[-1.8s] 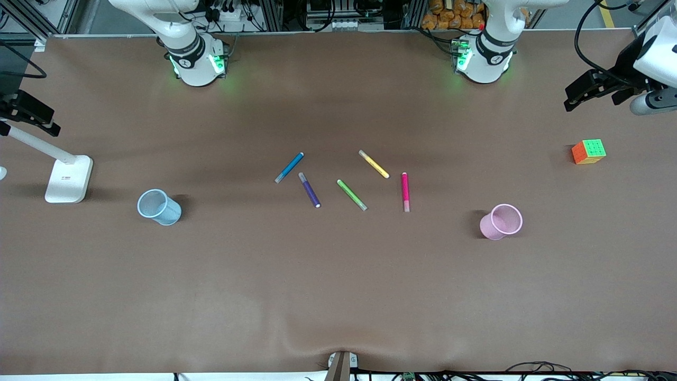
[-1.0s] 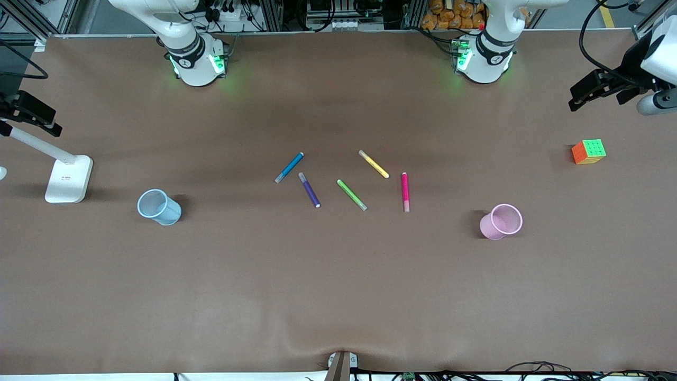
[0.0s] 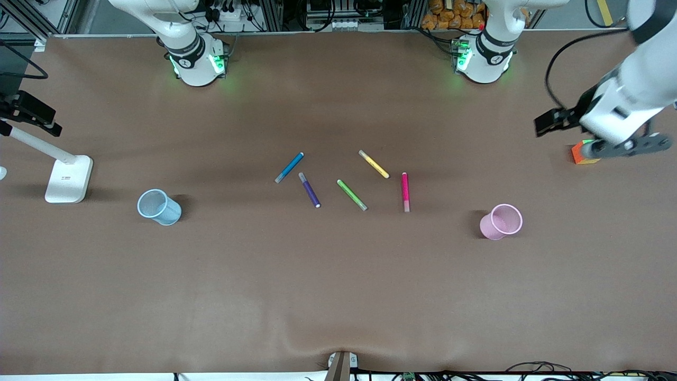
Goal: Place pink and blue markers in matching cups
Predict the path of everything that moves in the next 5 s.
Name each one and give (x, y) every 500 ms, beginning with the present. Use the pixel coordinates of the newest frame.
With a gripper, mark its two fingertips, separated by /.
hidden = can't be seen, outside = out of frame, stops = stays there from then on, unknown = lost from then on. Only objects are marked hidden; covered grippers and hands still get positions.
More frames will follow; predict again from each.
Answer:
pink marker: (405, 192) (405, 192) (405, 192) (405, 192) (405, 192) (405, 192) (405, 192) (404, 192) (404, 198) (422, 204) (444, 208)
robot's left gripper: (540, 134)/(582, 130) (495, 162)/(532, 160) (450, 185)/(484, 182) (434, 204)/(463, 198) (418, 203)/(442, 198) (402, 201)/(422, 197) (402, 204)/(417, 201) (402, 205)/(411, 203) (404, 211)/(409, 210) (423, 219)/(428, 217) (448, 223)/(454, 222)
robot's right gripper: (13, 132)/(59, 133) (12, 132)/(59, 133) (11, 132)/(57, 133) (12, 134)/(58, 134) (1, 136)/(48, 138) outside/(44, 145) (1, 143)/(47, 145) (3, 143)/(49, 145) (3, 143)/(49, 145) (3, 143)/(48, 145) (12, 151)/(56, 153)

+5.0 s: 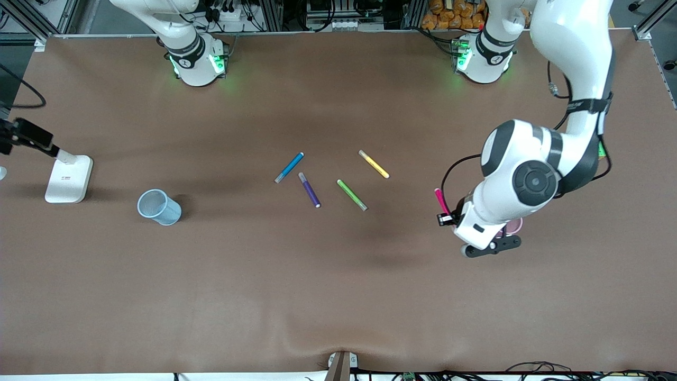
pink marker: (445, 208) (481, 210) (511, 213) (518, 217) hidden (513, 224) stops
blue marker: (289, 167) (289, 167) (289, 167) (289, 167) (289, 167) (289, 167) (289, 167) (290, 167) (288, 168) (257, 179) (200, 197)
robot's left gripper: (449, 224)/(455, 222) (479, 227)/(485, 226) (514, 230)/(521, 229) (516, 240)/(523, 239) (518, 241)/(525, 240) (512, 238)/(519, 238) stops
robot's right gripper: (14, 152)/(58, 154) (60, 181)/(97, 183) (110, 179)/(145, 187) (182, 187)/(208, 203) (238, 181)/(259, 196) (258, 181)/(274, 194) (271, 175)/(281, 184) (278, 176)/(283, 180) (279, 176)/(283, 179) (257, 182)/(261, 185) (183, 212)/(187, 215)

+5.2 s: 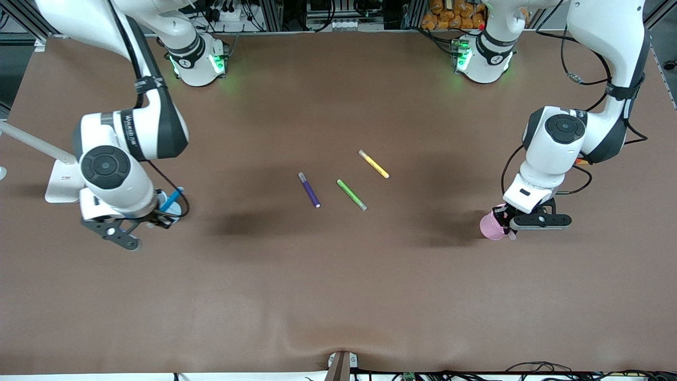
blue marker: (167, 204) (141, 209) (137, 212) (141, 213) (147, 213) (151, 212) stops
robot's left gripper: (507, 234)/(513, 234) (506, 233)/(512, 233) (499, 234)/(526, 233) (511, 238)/(545, 237) (522, 231)/(560, 228) (524, 218)/(563, 212) (529, 195)/(569, 191) (562, 164)/(605, 161) (582, 124)/(628, 120) (584, 115)/(630, 110) (578, 112)/(623, 108)
robot's right gripper: (151, 219)/(156, 222) (124, 226)/(130, 228) (120, 228)/(126, 230) (123, 227)/(129, 229) (129, 225)/(134, 227) (131, 223)/(136, 225) (123, 219)/(144, 228) (114, 223)/(144, 237) (107, 216)/(134, 233) (85, 203)/(117, 215) (46, 183)/(87, 185)

